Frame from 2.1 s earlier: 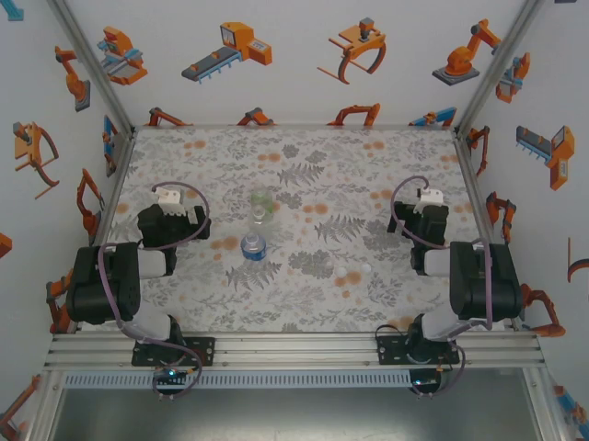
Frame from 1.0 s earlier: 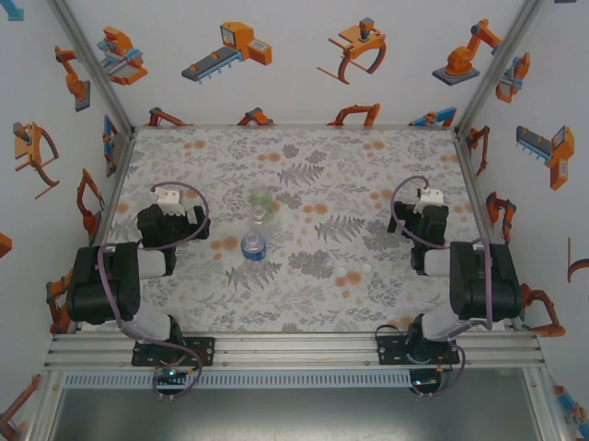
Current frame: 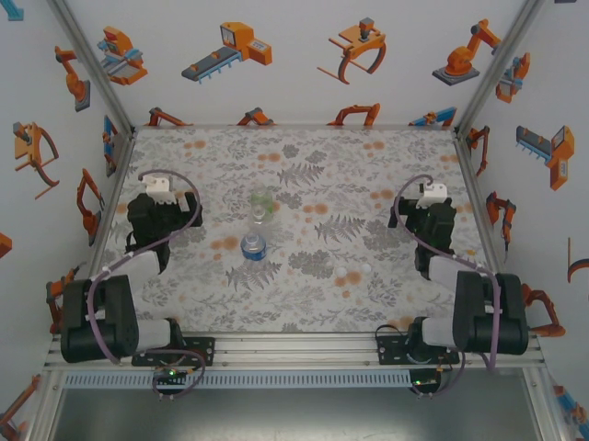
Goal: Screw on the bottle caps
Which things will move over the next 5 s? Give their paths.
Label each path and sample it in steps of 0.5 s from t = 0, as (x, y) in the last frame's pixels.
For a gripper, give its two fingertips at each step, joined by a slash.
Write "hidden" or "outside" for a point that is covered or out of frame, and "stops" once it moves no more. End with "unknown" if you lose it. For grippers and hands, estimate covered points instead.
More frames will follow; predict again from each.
clear bottle with blue label: (253, 246) (253, 246) (253, 246) (253, 246) (253, 246) (254, 246) (257, 247) (260, 248) (264, 247) (269, 243) (275, 239)
robot's left gripper: (169, 195)/(199, 195) (157, 183)/(188, 178) (163, 181)/(193, 179) (161, 192)/(192, 190) (164, 193)/(194, 191) (166, 194)/(195, 191) (166, 194)/(195, 191) (167, 194)/(195, 190) (195, 192)/(220, 198) (227, 196)/(238, 219) (253, 213)/(257, 245)
robot's right gripper: (396, 197)/(428, 199) (353, 204)/(378, 193) (293, 241)/(308, 219) (259, 256)/(271, 231) (247, 259)/(260, 235) (240, 250)/(254, 227) (237, 248)/(250, 227) (242, 247)/(251, 231) (253, 248)/(263, 232) (261, 239)/(273, 223) (265, 239)/(274, 221)

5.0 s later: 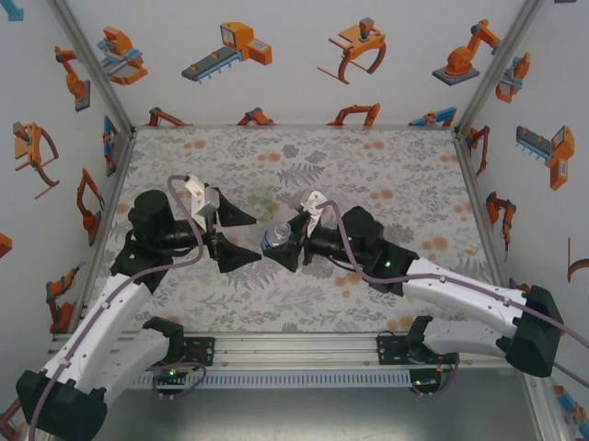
clear bottle with blue label: (275, 239) (274, 234) (272, 229) (272, 225) (273, 223) (273, 220) (273, 220) (264, 209) (259, 208) (251, 207) (248, 206)
robot's left gripper: (253, 212)/(257, 244) (267, 222)/(266, 258) (270, 227)/(269, 262) (276, 224)/(276, 252) (278, 224)/(279, 247) (278, 222)/(278, 245) (277, 221)/(278, 243) (265, 208)/(270, 229) (262, 207)/(265, 228) (246, 206)/(256, 225) (242, 204)/(253, 223)
robot's right gripper: (265, 239)/(275, 221) (266, 235)/(274, 215) (264, 227)/(271, 207) (264, 225)/(272, 205) (267, 221)/(276, 201) (268, 218)/(277, 199) (268, 221)/(282, 196) (303, 204)/(328, 182) (338, 216)/(361, 211) (349, 243)/(370, 245) (353, 249)/(369, 251)

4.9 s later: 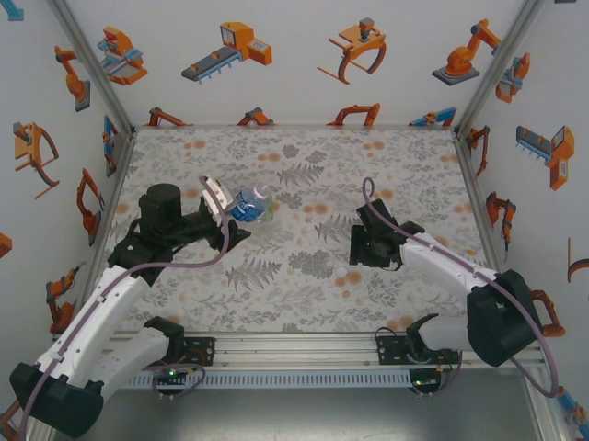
white and blue bottle cap: (366, 268) (366, 268) (366, 268) (366, 268) (366, 268) (366, 268) hidden hidden hidden hidden (330, 236)
robot's right gripper: (353, 248)/(369, 250) (355, 251)/(371, 253) (355, 251)/(370, 253) (354, 252)/(370, 254) (355, 252)/(372, 254) (355, 252)/(371, 253) (356, 254)/(372, 256) (358, 259)/(372, 260) (361, 259)/(368, 260) (344, 233)/(351, 234) (332, 219)/(337, 222)

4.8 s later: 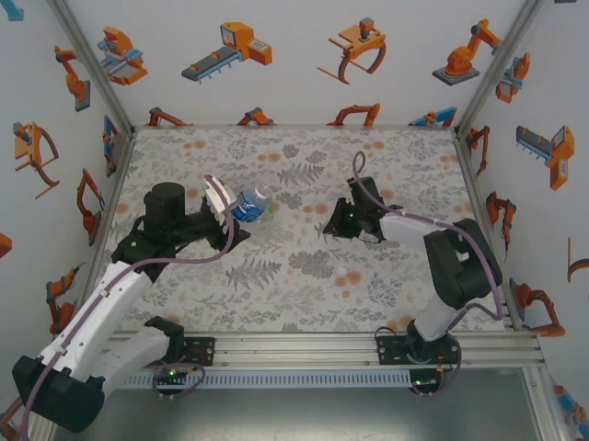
clear bottle with blue label: (248, 207) (248, 207) (248, 207) (248, 207) (248, 207) (249, 209) (257, 220) (265, 231) (272, 242) (273, 250) (271, 252)
white and blue bottle cap: (327, 236) (336, 237) (337, 235) (338, 235) (338, 235) (337, 233) (333, 228) (328, 223) (321, 226) (307, 250) (302, 251)
robot's left gripper: (242, 205)/(253, 223) (242, 205)/(253, 223) (242, 205)/(253, 223) (242, 206)/(253, 224) (242, 206)/(253, 224) (241, 206)/(253, 223) (241, 206)/(253, 223) (256, 218)/(264, 237) (265, 233)/(269, 256) (267, 242)/(269, 266) (268, 246)/(269, 270)
robot's right gripper: (328, 218)/(333, 221) (343, 221)/(349, 227) (346, 219)/(358, 223) (330, 218)/(342, 218) (331, 223)/(343, 223) (330, 221)/(341, 221) (331, 221)/(340, 221) (329, 210)/(339, 209) (317, 219)/(322, 209) (299, 256)/(300, 241) (296, 255)/(297, 241)

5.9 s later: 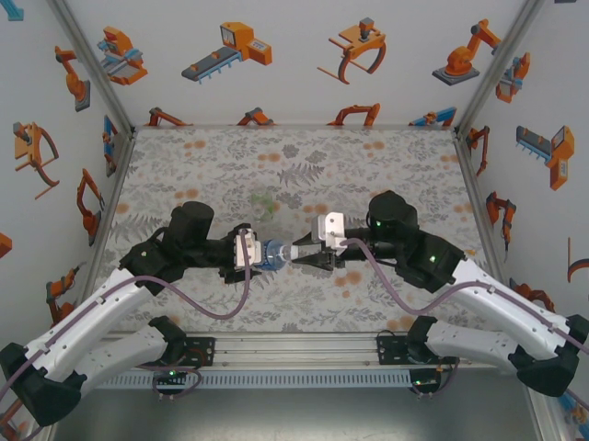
robot's left gripper: (268, 246)/(268, 270) (268, 250)/(268, 274) (268, 255)/(267, 278) (269, 260)/(267, 282) (267, 260)/(265, 283) (267, 255)/(265, 278) (261, 258)/(261, 280) (267, 252)/(267, 275) (269, 256)/(268, 279) stops
robot's right gripper: (289, 258)/(289, 242) (283, 263)/(281, 248) (283, 269)/(280, 255) (283, 274)/(279, 260) (280, 267)/(282, 253) (286, 239)/(294, 235) (286, 235)/(293, 240) (290, 216)/(302, 225) (304, 214)/(311, 206) (299, 269)/(298, 245) (294, 269)/(292, 249)

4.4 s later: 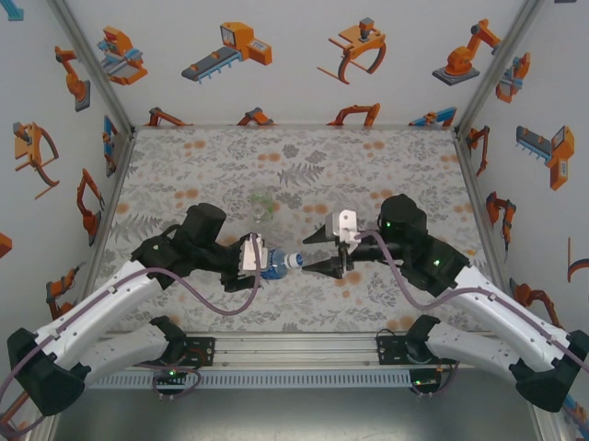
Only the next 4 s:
robot's right gripper: (301, 262)/(300, 239) (295, 268)/(294, 247) (292, 267)/(291, 253) (291, 239)/(296, 238) (293, 230)/(303, 238) (293, 245)/(298, 225) (294, 270)/(292, 249) (292, 267)/(291, 250) (289, 253)/(292, 243)

